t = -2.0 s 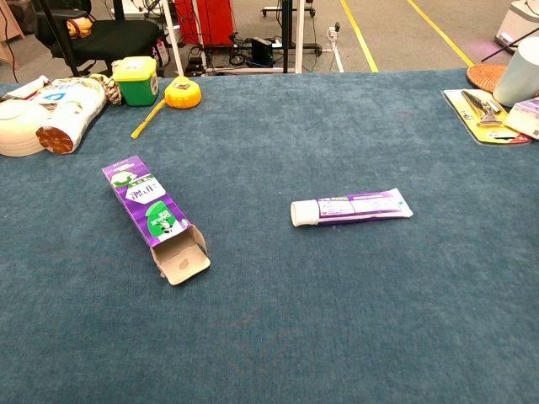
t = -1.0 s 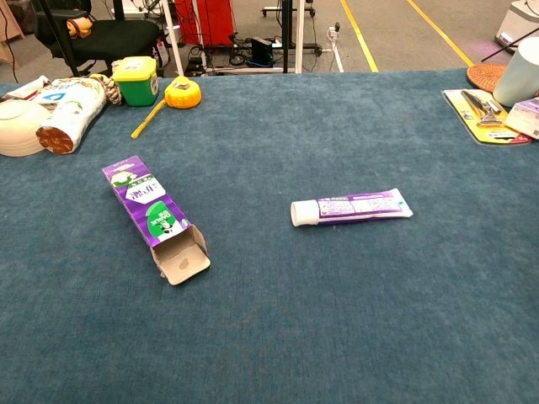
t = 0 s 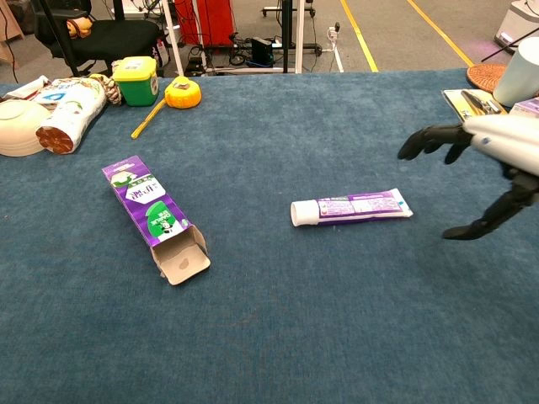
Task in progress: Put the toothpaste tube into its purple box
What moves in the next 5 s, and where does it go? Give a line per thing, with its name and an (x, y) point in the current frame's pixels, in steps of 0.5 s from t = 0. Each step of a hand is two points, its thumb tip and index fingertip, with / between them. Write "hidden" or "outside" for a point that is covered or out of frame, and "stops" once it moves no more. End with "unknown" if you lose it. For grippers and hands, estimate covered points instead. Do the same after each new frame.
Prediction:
purple and white toothpaste tube: (351, 209) (351, 209) (351, 209) (353, 209) (365, 193) (399, 166) (424, 162) (439, 146) (449, 147) (438, 158) (414, 176)
purple toothpaste box: (152, 213) (152, 213) (152, 213) (152, 213) (152, 213) (152, 213) (152, 213) (152, 213) (147, 215) (158, 178) (173, 146)
left robot hand: outside outside outside outside outside outside (61, 198)/(140, 114) (103, 217)/(189, 163) (117, 222)/(199, 172) (125, 190)/(165, 157) (143, 157)/(182, 121)
right robot hand: (444, 235)/(400, 157) (376, 229)/(346, 183) (365, 228)/(339, 192) (360, 224)/(343, 194) (368, 204)/(354, 177) (403, 178)/(387, 149) (425, 175)/(408, 144) (440, 159)/(424, 128) (450, 159)/(435, 130) (439, 173)/(422, 141) (416, 191)/(395, 157)

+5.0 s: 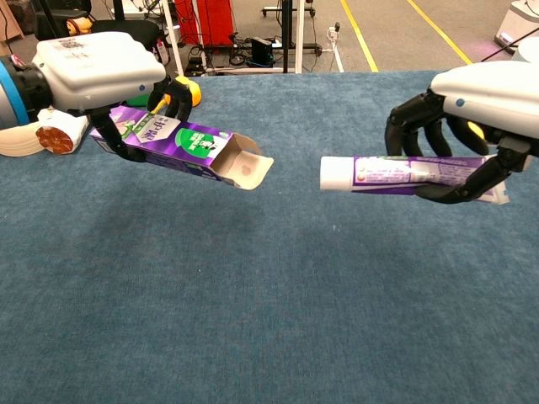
purple and white toothpaste tube: (414, 176) (369, 165) (344, 161) (326, 164) (338, 162) (340, 154) (344, 154) (346, 157) (323, 167) (330, 157) (340, 166)
purple toothpaste box: (173, 146) (192, 152) (204, 161) (215, 168) (216, 167) (210, 160) (210, 160) (210, 151) (224, 155) (219, 155) (234, 167)
left robot hand: (143, 157)/(182, 121) (163, 166)/(200, 128) (175, 176)/(210, 137) (184, 183)/(221, 145) (184, 181)/(221, 143) (179, 174)/(215, 136) (179, 174)/(214, 136) (180, 166)/(216, 126) (190, 169)/(225, 129) (188, 169)/(221, 130) (204, 179)/(236, 142)
right robot hand: (416, 191)/(395, 157) (375, 179)/(354, 144) (349, 175)/(330, 140) (332, 178)/(313, 144) (341, 175)/(325, 141) (345, 167)/(327, 135) (349, 167)/(332, 135) (350, 170)/(334, 138) (328, 183)/(309, 147) (334, 173)/(314, 141) (341, 179)/(320, 152)

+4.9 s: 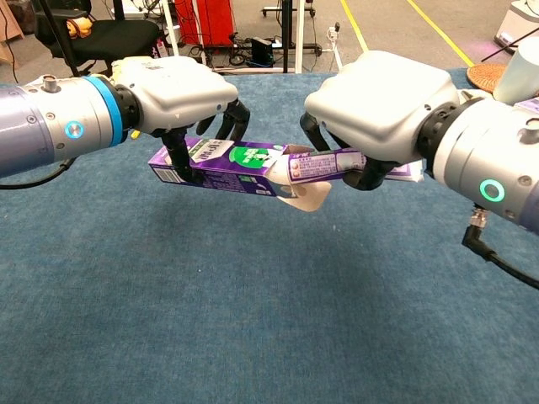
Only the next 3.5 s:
purple and white toothpaste tube: (344, 165) (327, 169) (303, 168) (293, 162) hidden hidden hidden hidden
purple toothpaste box: (232, 167) (239, 167) (250, 168) (267, 162) (286, 146) (282, 125) (221, 158) (215, 173)
left robot hand: (202, 179)/(234, 142) (214, 180)/(243, 141) (225, 183)/(253, 144) (240, 181)/(263, 141) (264, 175)/(275, 134) (260, 156)/(266, 115) (201, 179)/(214, 141) (168, 159)/(195, 82)
right robot hand: (344, 178)/(324, 151) (325, 183)/(304, 155) (316, 180)/(302, 159) (316, 154)/(310, 131) (323, 85)/(327, 52) (405, 3)/(402, 0) (455, 75)/(438, 0) outside

